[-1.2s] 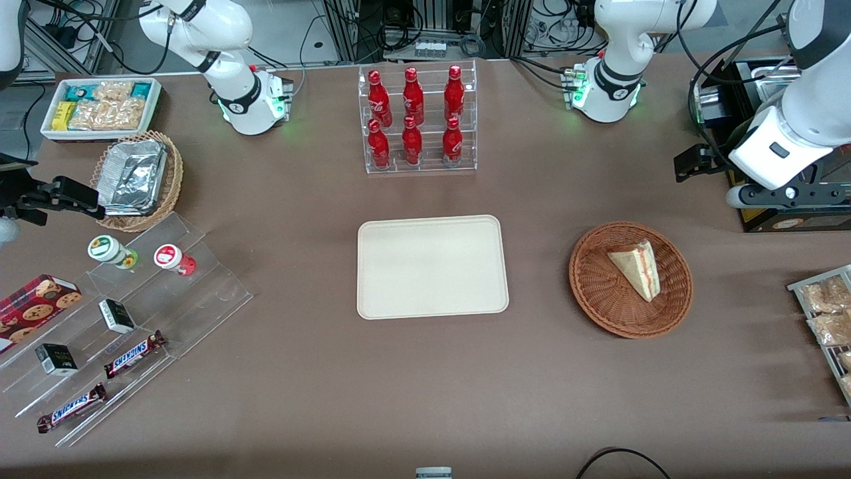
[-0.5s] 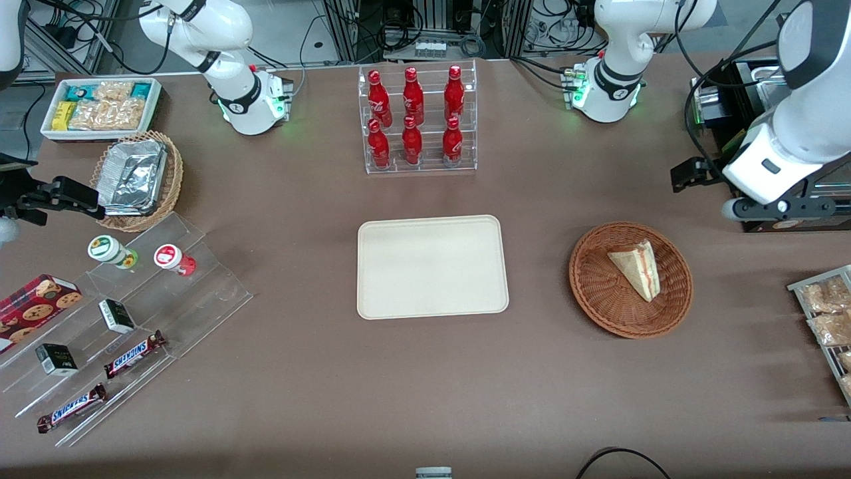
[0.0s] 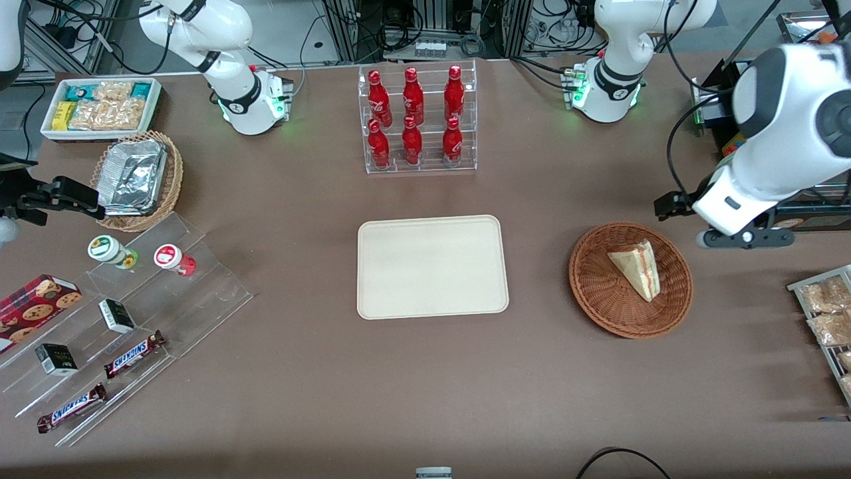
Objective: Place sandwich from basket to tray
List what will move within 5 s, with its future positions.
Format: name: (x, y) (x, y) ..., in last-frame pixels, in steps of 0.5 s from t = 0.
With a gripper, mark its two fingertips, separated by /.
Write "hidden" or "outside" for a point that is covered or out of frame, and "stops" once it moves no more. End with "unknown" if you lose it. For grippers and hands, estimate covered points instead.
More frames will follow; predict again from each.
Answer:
triangular sandwich: (638, 269) (638, 269) (638, 269) (638, 269) (638, 269) (638, 269) (638, 269) (624, 266) (595, 261) (560, 258) (507, 265)
gripper: (662, 217)/(709, 215) (658, 234)/(701, 231) (654, 243)/(691, 232) (646, 254)/(677, 237) (633, 255)/(664, 239) (624, 260)/(654, 245) (623, 261)/(650, 247) (631, 257)/(640, 252) (613, 241)/(619, 239) (549, 231)/(556, 230) (479, 239)/(485, 238)

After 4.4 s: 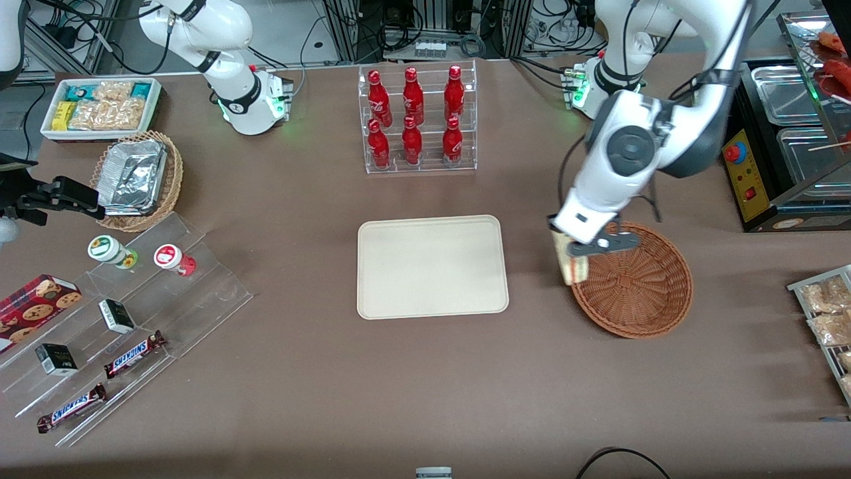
triangular sandwich: (572, 257) (519, 263) (467, 270) (436, 270) (429, 267) stops
gripper: (567, 232)/(574, 231) (494, 236)/(500, 235) (451, 249)/(456, 249) (433, 250)/(438, 250) (426, 248)/(432, 248) (422, 248)/(428, 248) (416, 248)/(432, 248) (402, 248)/(438, 248) (411, 241)/(449, 240) (471, 253)/(513, 254) (531, 247)/(575, 251)

